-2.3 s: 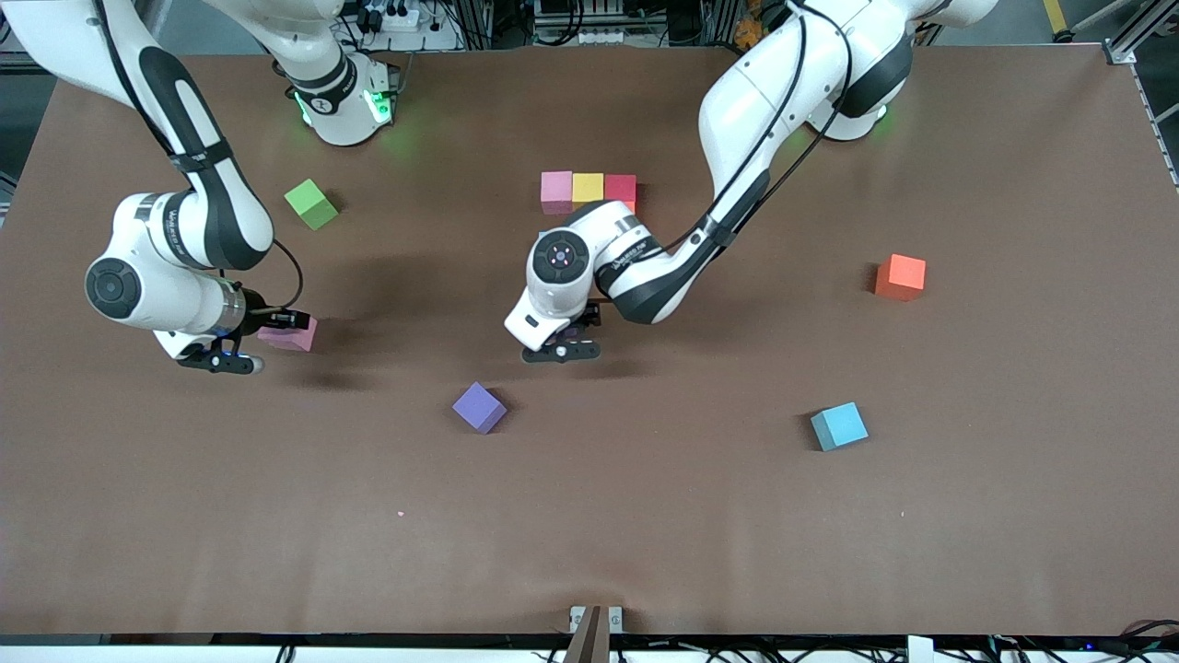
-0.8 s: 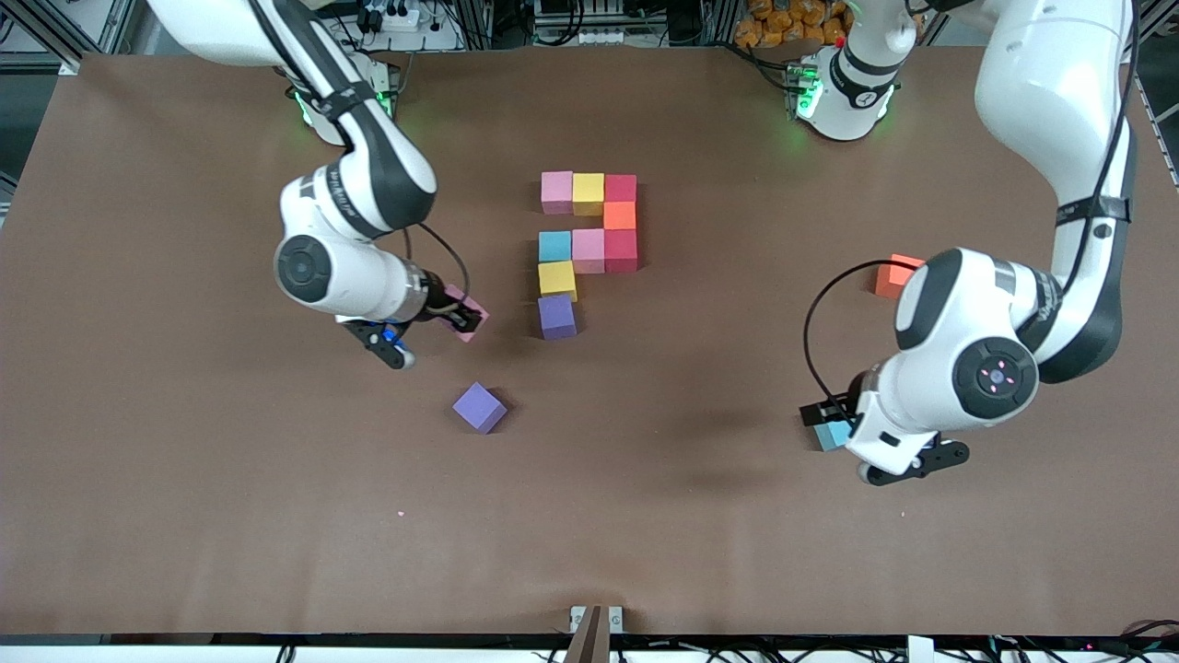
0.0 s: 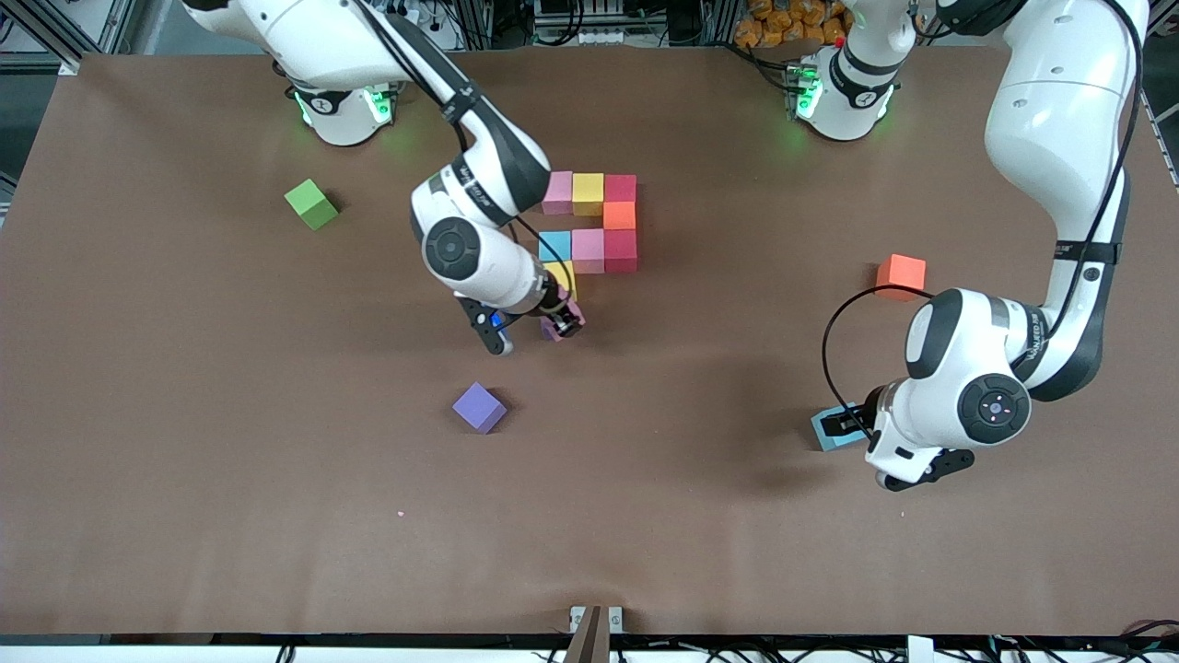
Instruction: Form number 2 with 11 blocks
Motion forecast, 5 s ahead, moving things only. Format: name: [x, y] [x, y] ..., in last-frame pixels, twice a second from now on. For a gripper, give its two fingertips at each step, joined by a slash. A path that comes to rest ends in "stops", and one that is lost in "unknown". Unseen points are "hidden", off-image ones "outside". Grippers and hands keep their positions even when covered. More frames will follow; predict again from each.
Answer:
pink block: [566, 317] [590, 315] stops
light blue block: [838, 427] [838, 427] [838, 427] [838, 427] [838, 427] [834, 427] [831, 427] [829, 429] [827, 431] [816, 434] [790, 428]
robot's left gripper: [833, 423]/[883, 404] [829, 428]/[877, 409] [823, 430]/[869, 412] [816, 430]/[861, 413] [817, 429]/[854, 415] [820, 427]/[849, 417] [817, 427]/[845, 417] [816, 426]/[843, 417] [815, 428]/[842, 419] [804, 434]/[831, 422] [777, 430]/[802, 413]
robot's right gripper: [558, 295]/[576, 321] [591, 298]/[601, 328] [599, 302]/[603, 332] stops

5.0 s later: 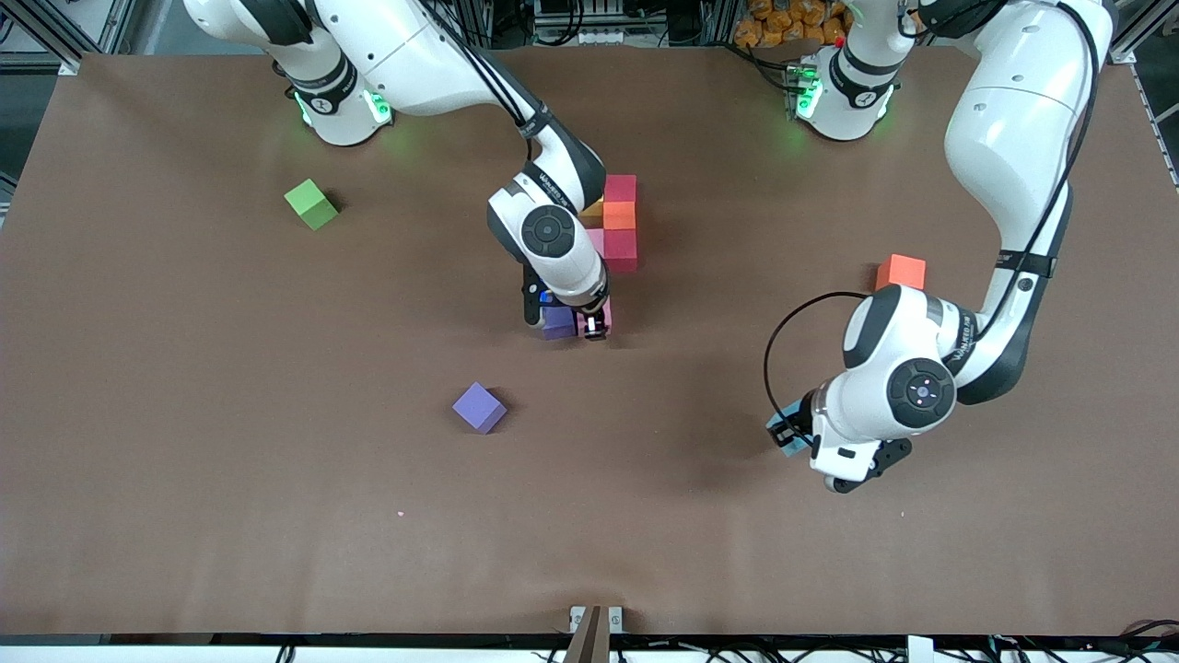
light blue block: [792, 429] [768, 420] [746, 404] [714, 384] [686, 368] [666, 355] [646, 342] [637, 333] [634, 328] stops
robot's left gripper: [780, 430]/[805, 414] [755, 424]/[778, 404] [731, 415]/[747, 388] [705, 398]/[712, 368] [681, 385]/[680, 355] [656, 371]/[653, 342] [643, 354]/[640, 326] [635, 347]/[633, 320] [628, 345]/[627, 318] [630, 336]/[629, 310] [627, 334]/[626, 307]
robot's right gripper: [600, 301]/[602, 330] [594, 297]/[597, 334] [590, 291]/[594, 335] [591, 287]/[595, 332] [585, 285]/[589, 331] [509, 314]/[521, 363] [349, 342]/[373, 391] [265, 317]/[310, 347] [248, 283]/[303, 287] [173, 282]/[243, 281] [88, 228]/[167, 226]

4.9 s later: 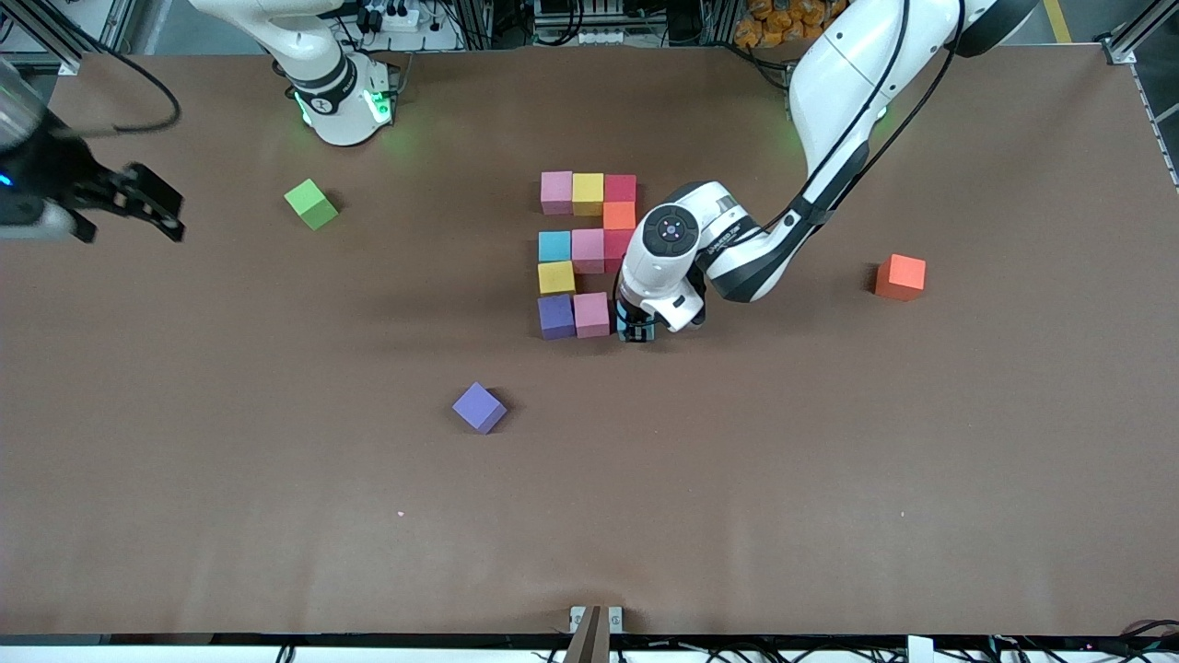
robot's left gripper: [629, 334]/[628, 307] [623, 333]/[622, 307] [622, 330]/[620, 304] [618, 326]/[616, 300] [619, 329]/[615, 296] [616, 334]/[612, 290] [608, 323]/[606, 278] [666, 360]/[677, 311] [755, 381]/[800, 345] [862, 376]/[927, 354] [941, 351]/[1017, 343]
robot's right gripper: [103, 240]/[183, 239] [49, 236]/[127, 227] [55, 256]/[130, 251] [48, 252]/[125, 247] [47, 256]/[127, 249] [49, 266]/[129, 260] [40, 264]/[123, 259] [35, 270]/[119, 265] stops

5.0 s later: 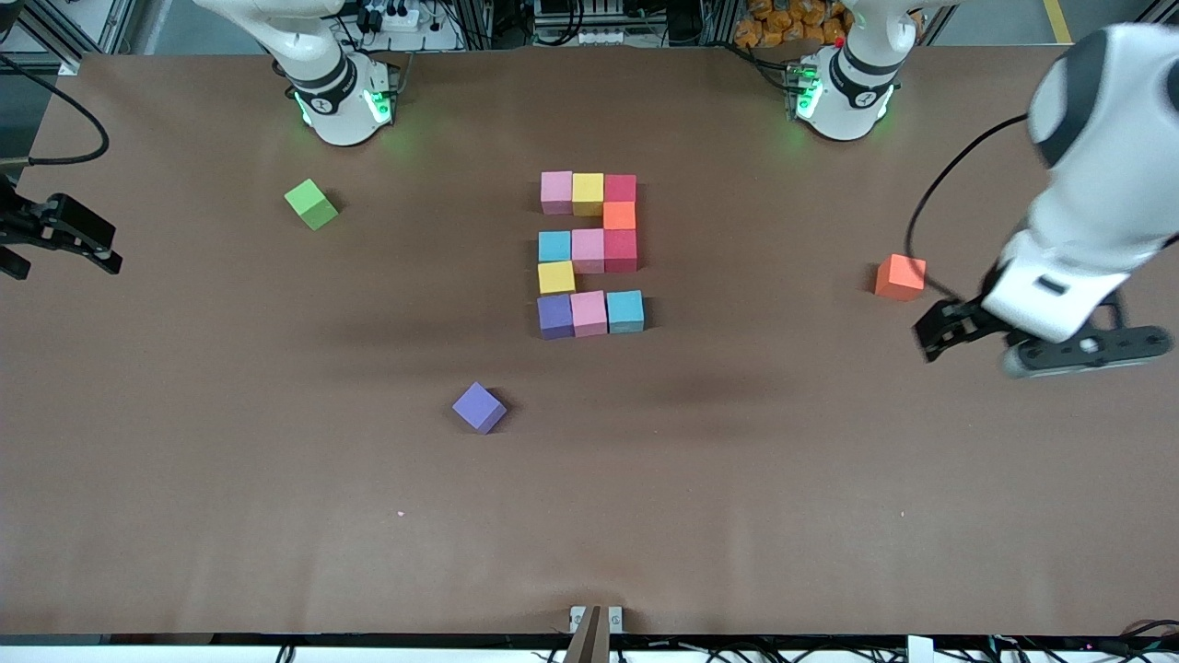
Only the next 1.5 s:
robot's left gripper: [931, 356]/[1007, 346] [1024, 301]/[1104, 296] [1024, 269]/[1104, 263] [1025, 257]/[1106, 250]

